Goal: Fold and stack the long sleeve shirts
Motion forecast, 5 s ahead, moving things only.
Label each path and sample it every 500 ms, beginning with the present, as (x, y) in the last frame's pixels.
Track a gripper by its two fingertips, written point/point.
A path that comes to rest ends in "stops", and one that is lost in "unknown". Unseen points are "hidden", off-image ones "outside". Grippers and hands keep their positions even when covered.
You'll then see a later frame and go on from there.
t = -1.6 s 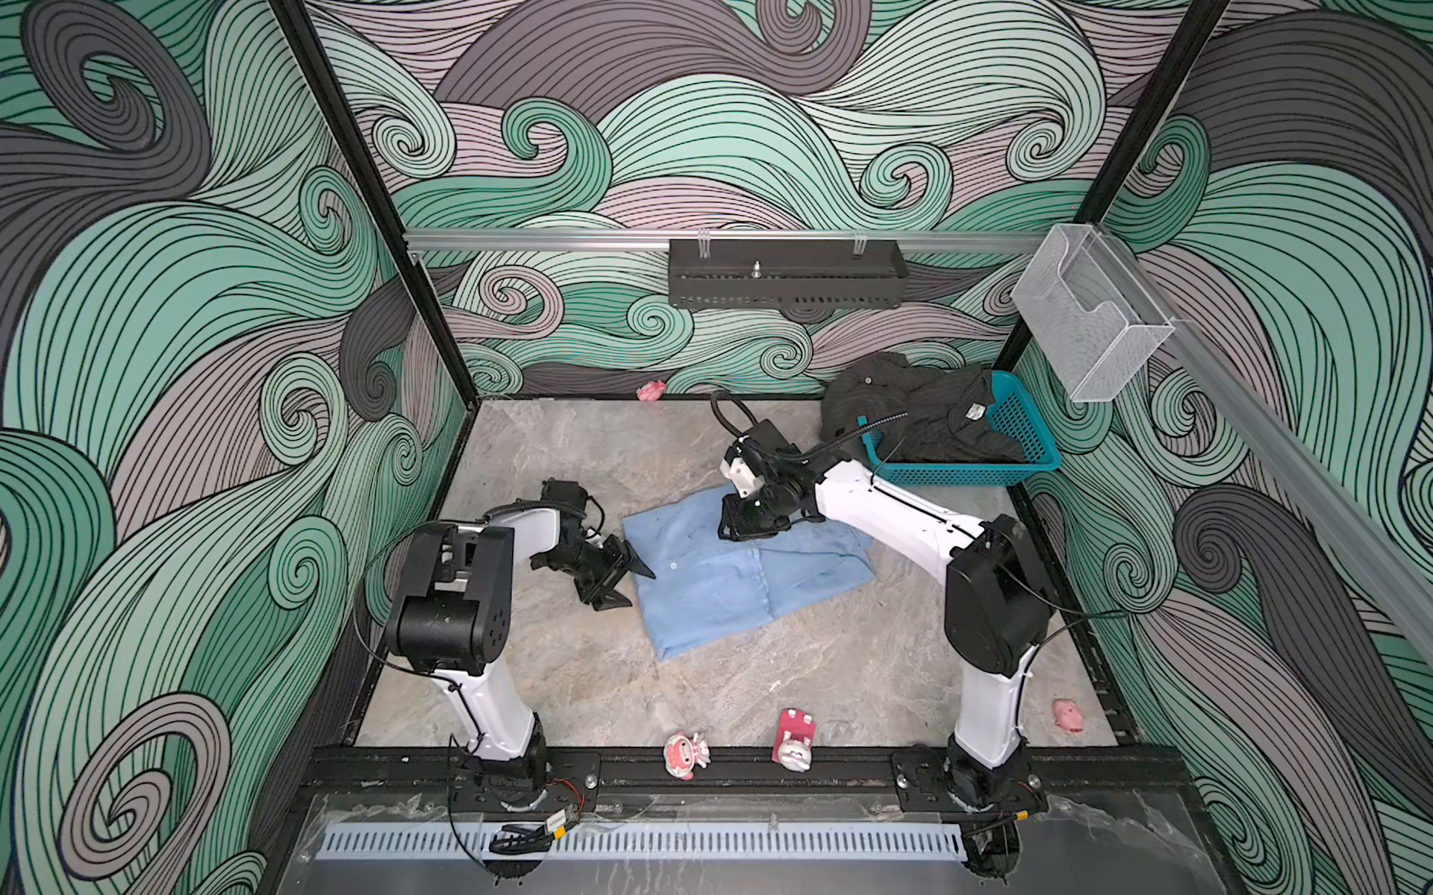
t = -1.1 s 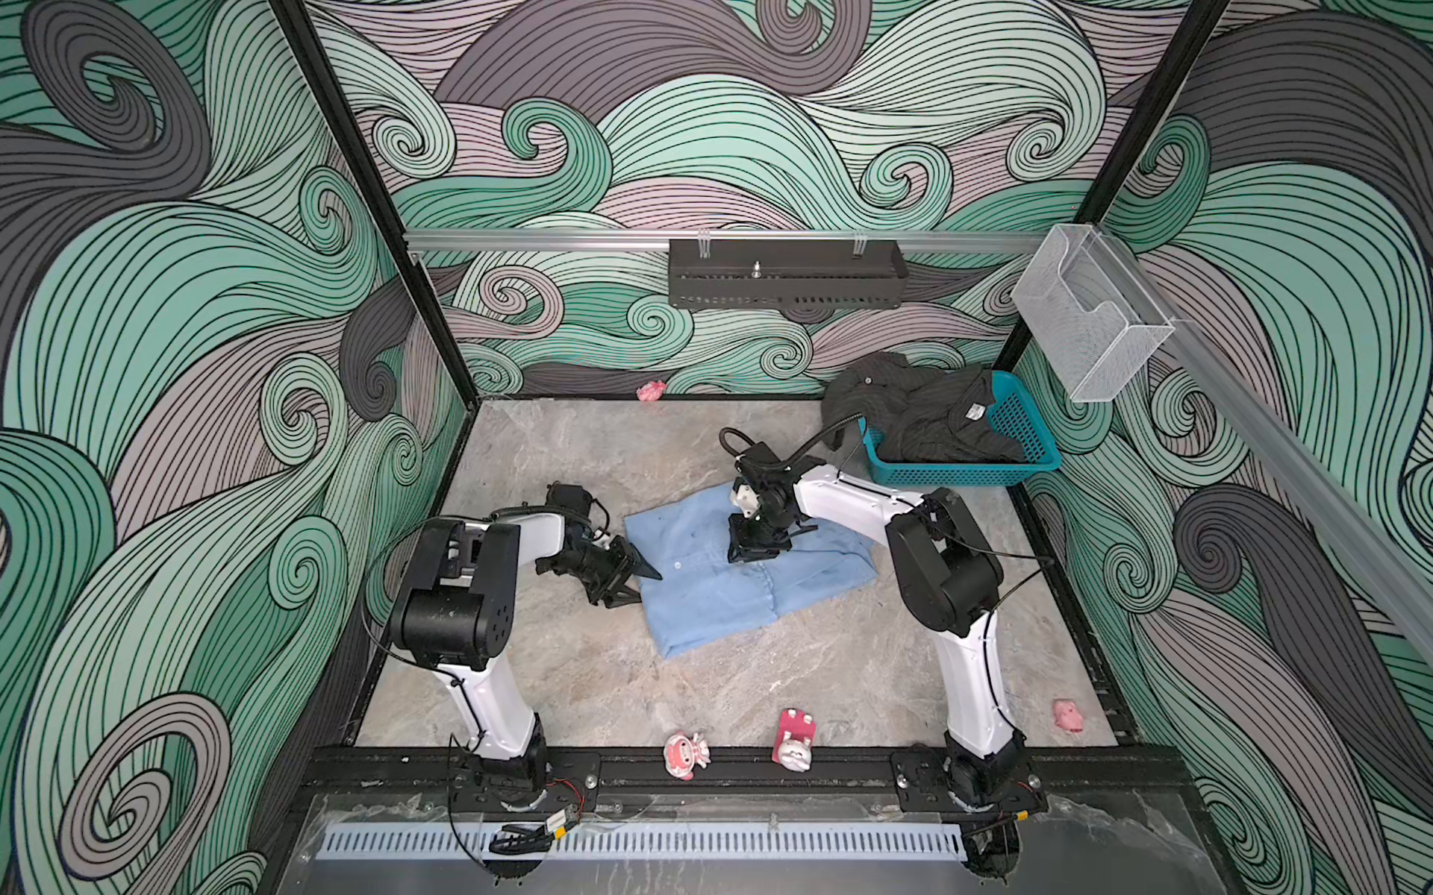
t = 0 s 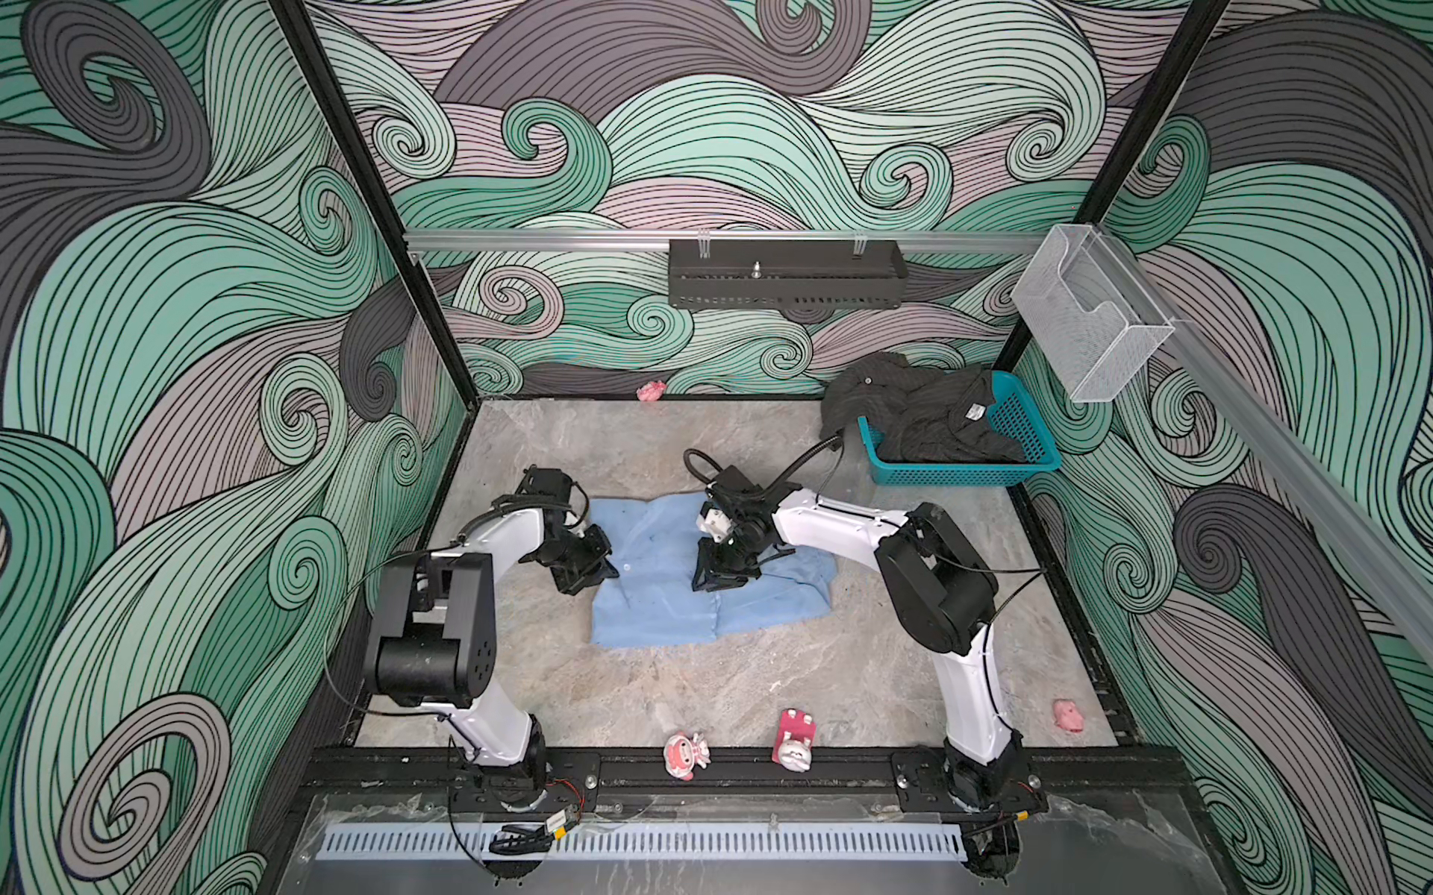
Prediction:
light blue shirt: (703, 571) (685, 565) (680, 562) (712, 566) (712, 577) (674, 597) (682, 596) (688, 597) (690, 596) (692, 591) (694, 585)
left gripper: (613, 580)/(620, 573) (605, 566)/(612, 559) (617, 553)/(624, 547) (685, 557)/(692, 550) (681, 576)/(690, 571) (640, 591)/(649, 588) (680, 576)/(689, 574) (703, 576)/(712, 574) (712, 580)/(721, 577) (719, 571)/(735, 569) (707, 554)/(733, 550)
right gripper: (692, 586)/(708, 591) (699, 572)/(715, 577) (703, 566)/(719, 570) (720, 566)/(735, 568) (775, 524)/(795, 533) (757, 580)/(775, 586) (744, 588)/(762, 594) (750, 583)/(769, 589) (757, 589)/(777, 595) stops

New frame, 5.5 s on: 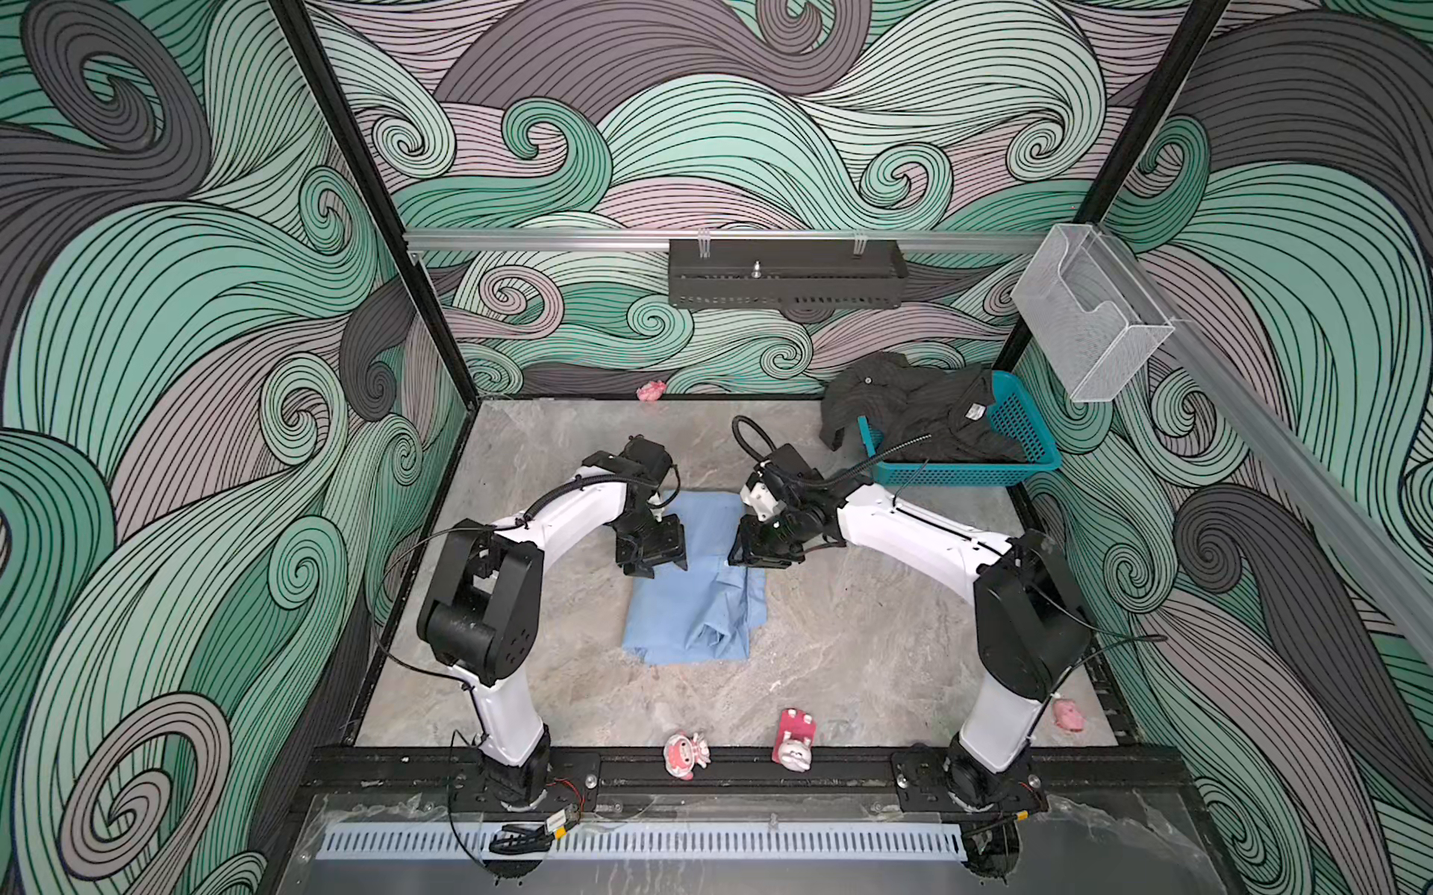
light blue shirt: (694, 582) (694, 584) (694, 584) (698, 582) (701, 582) (701, 586) (696, 584) (661, 539) stops
left gripper: (652, 577)/(687, 568) (659, 577)/(693, 566) (670, 547)/(700, 536) (661, 521)/(687, 507) (667, 515)/(690, 499) (671, 528)/(682, 519) (656, 533)/(663, 524) (597, 527)/(611, 508) (604, 503)/(622, 486) (661, 569)/(679, 574) (666, 574)/(679, 586)
right gripper: (728, 559)/(752, 568) (737, 615)/(756, 619) (743, 610)/(760, 614) (720, 544)/(742, 548) (739, 541)/(755, 546) (737, 567)/(753, 572) (734, 633)/(748, 635) (711, 552)/(726, 557) (752, 518)/(774, 534) (798, 540)/(824, 564) (808, 563)/(835, 585)

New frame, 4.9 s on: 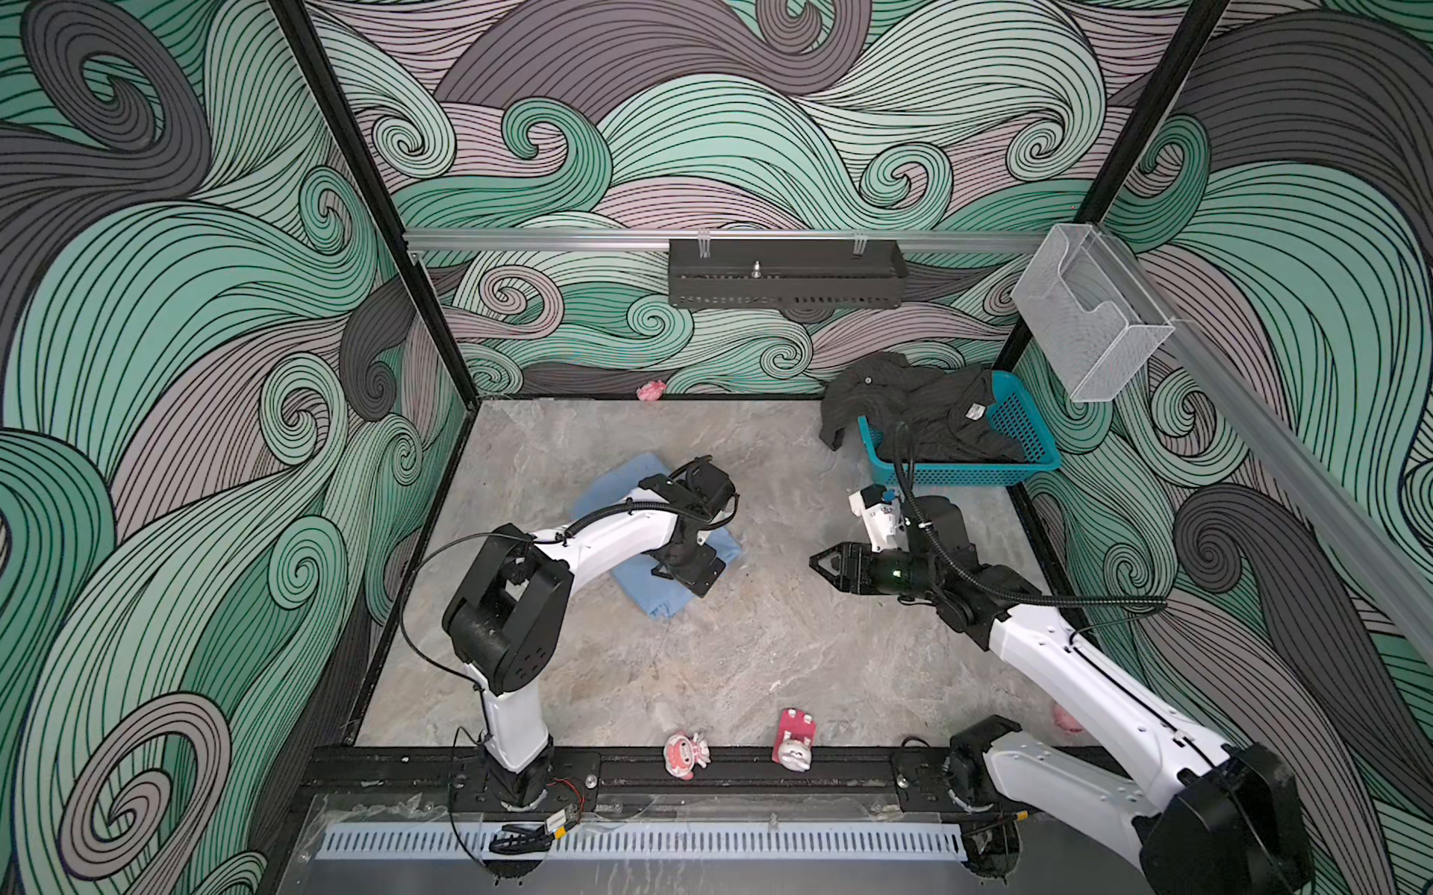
light blue shirt: (656, 533) (656, 533) (681, 549) (706, 566) (746, 576) (810, 568) (780, 578) (755, 572) (742, 575) stops
left gripper: (665, 575)/(678, 586) (669, 571)/(683, 584) (704, 578)/(716, 584) (738, 585)/(748, 584) (768, 581)/(776, 574) (760, 553)/(767, 546) (715, 573)/(722, 566) (707, 574)/(713, 567) (672, 564)/(688, 552) (656, 544)/(684, 530) (680, 539)/(702, 532)
right gripper: (808, 562)/(835, 584) (808, 566)/(835, 588) (820, 547)/(847, 572) (832, 528)/(859, 555) (844, 510)/(871, 539) (846, 517)/(874, 546) (830, 587)/(858, 609) (781, 576)/(812, 595) (779, 560)/(804, 576) (812, 561)/(833, 575) (811, 559)/(834, 571)

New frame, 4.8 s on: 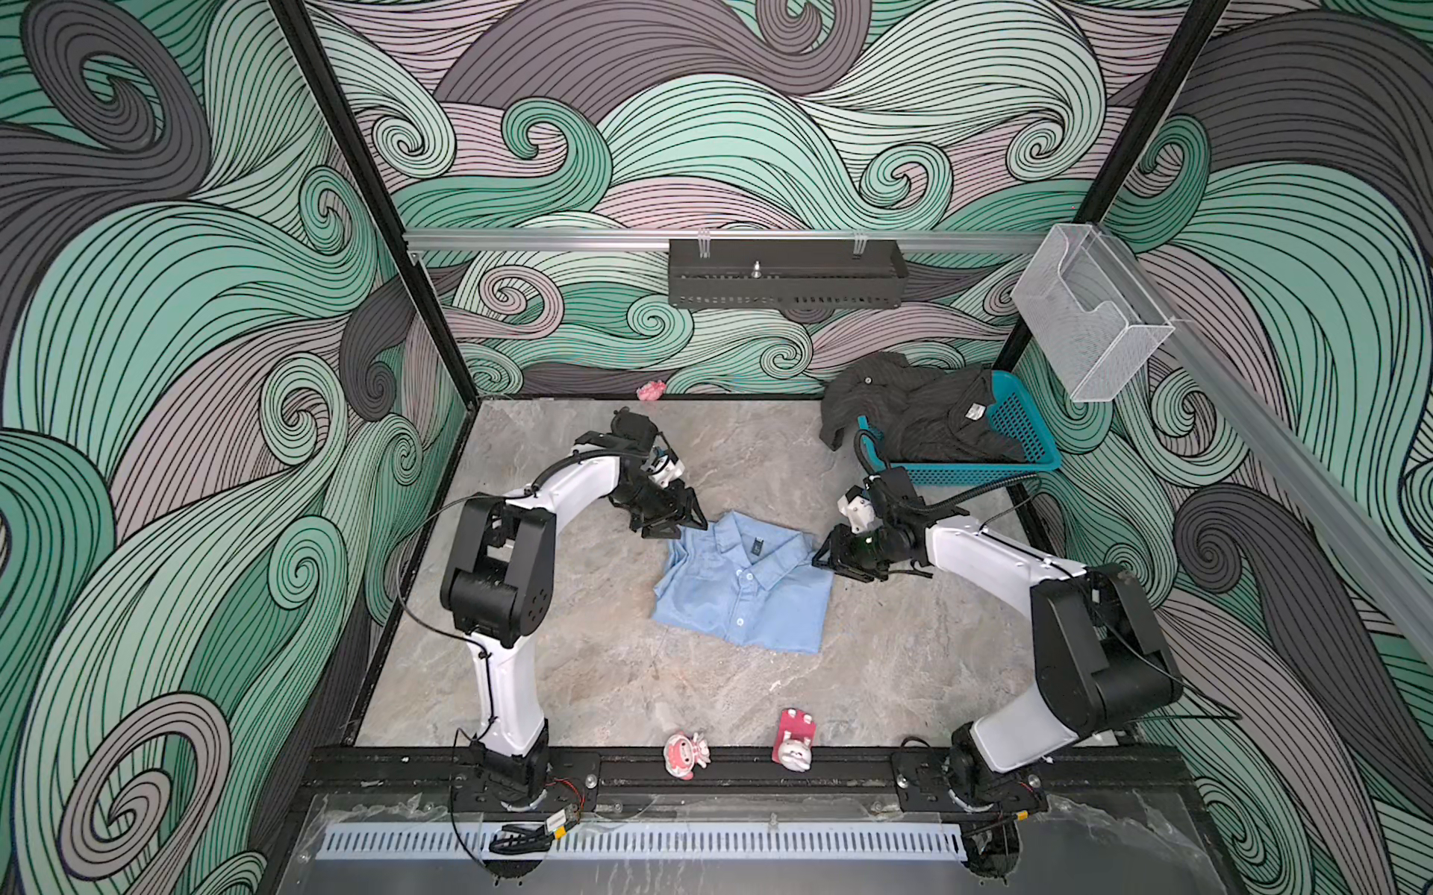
light blue shirt: (743, 582) (743, 582) (742, 571) (733, 555) (723, 550) (719, 548) (703, 541) (675, 528) (657, 509) (588, 455) (568, 443)
left gripper: (678, 537)/(708, 528) (682, 542)/(695, 537) (673, 534)/(681, 529) (653, 528)/(661, 523) (652, 534)/(666, 527) (661, 552)/(680, 543) (636, 559)/(657, 551) (637, 531)/(665, 527) (635, 527)/(666, 524) (569, 472)/(596, 470) (555, 469)/(580, 466)
right gripper: (811, 559)/(835, 573) (812, 559)/(833, 569) (807, 538)/(817, 546) (795, 521)/(806, 528) (778, 524)/(795, 533) (763, 543)/(786, 553) (756, 547)/(774, 555) (756, 506)/(779, 521) (797, 535)/(820, 550) (802, 533)/(826, 549) (832, 524)/(851, 545)

